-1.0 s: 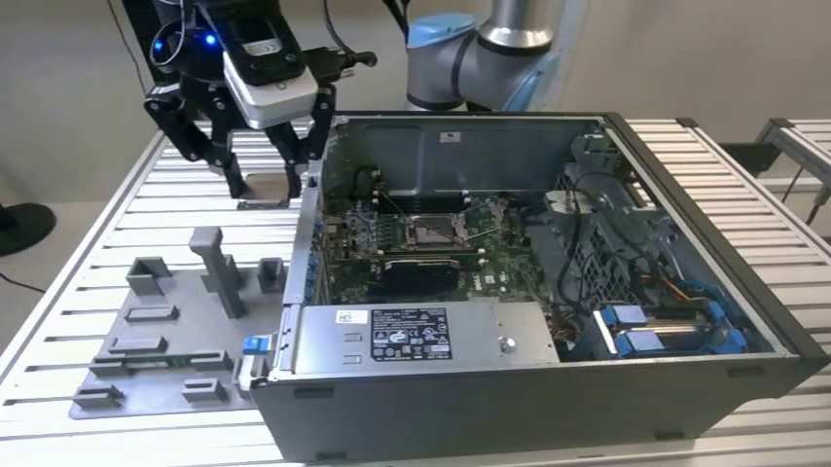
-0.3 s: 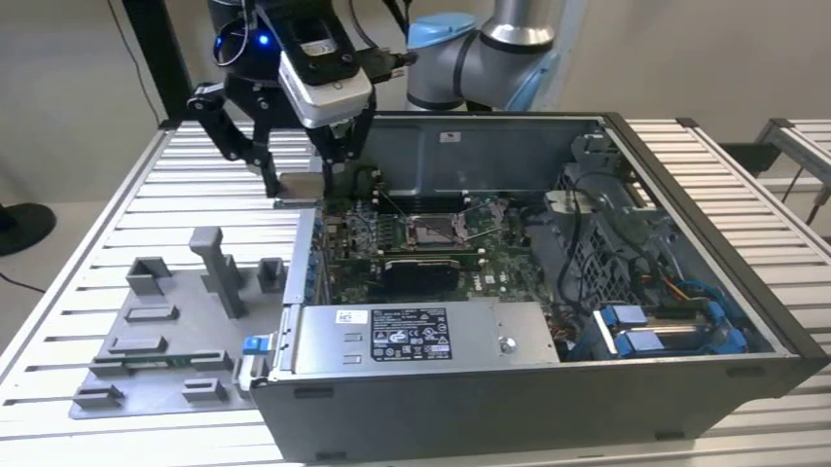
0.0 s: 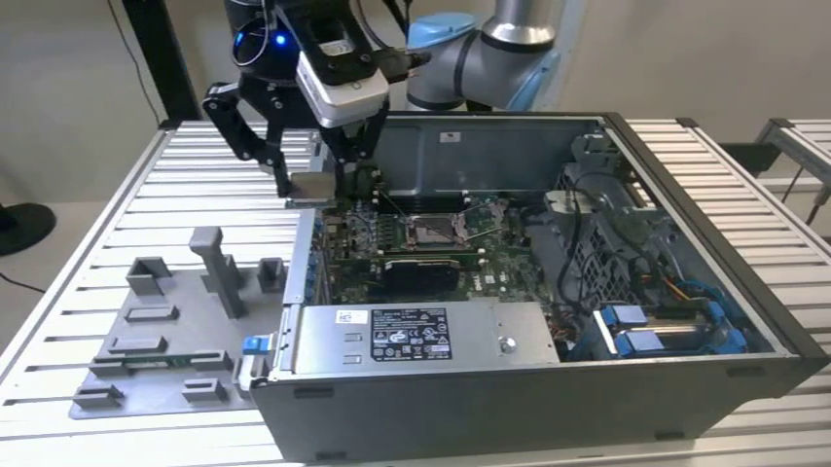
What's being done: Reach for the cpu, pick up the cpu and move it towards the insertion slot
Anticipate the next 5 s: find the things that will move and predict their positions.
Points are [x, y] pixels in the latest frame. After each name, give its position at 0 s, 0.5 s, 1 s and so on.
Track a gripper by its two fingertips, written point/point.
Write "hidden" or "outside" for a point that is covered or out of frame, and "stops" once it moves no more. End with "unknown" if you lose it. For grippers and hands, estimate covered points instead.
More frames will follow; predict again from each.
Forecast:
silver CPU chip: [312, 185] [331, 185] [347, 185] [361, 185] [378, 185] [395, 185] [411, 185] [428, 185] [437, 185] [439, 184] [442, 179]
black two-finger gripper: [286, 193]/[339, 193] [304, 193]/[357, 193] [319, 193]/[374, 193] [334, 193]/[388, 193] [351, 193]/[405, 193] [368, 193]/[422, 193] [385, 193]/[439, 193] [402, 193]/[456, 193] [411, 193]/[463, 193] [414, 192]/[465, 192] [417, 187]/[467, 187]

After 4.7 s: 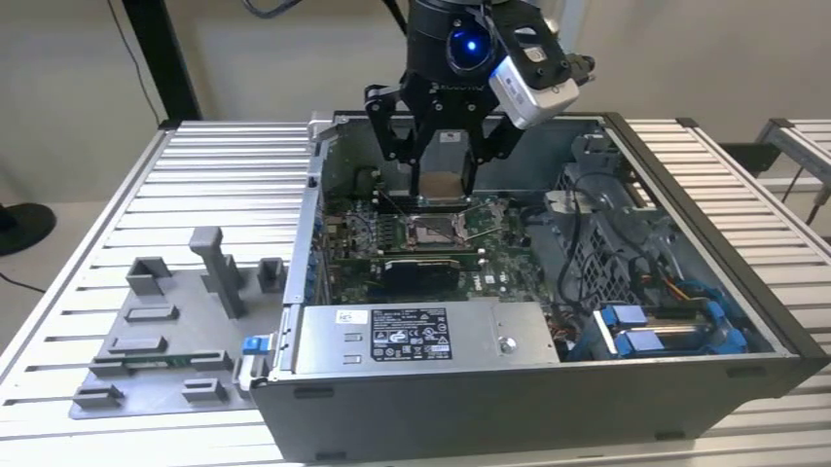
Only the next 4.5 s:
silver CPU chip: [440, 184] [443, 176] [445, 167] [447, 158] [449, 150] [449, 142] [449, 135] stops
black two-finger gripper: [415, 192]/[466, 192] [418, 184]/[468, 184] [421, 175]/[470, 175] [424, 164]/[470, 164] [427, 156]/[472, 156] [428, 149]/[472, 149] [428, 143]/[471, 143] stops

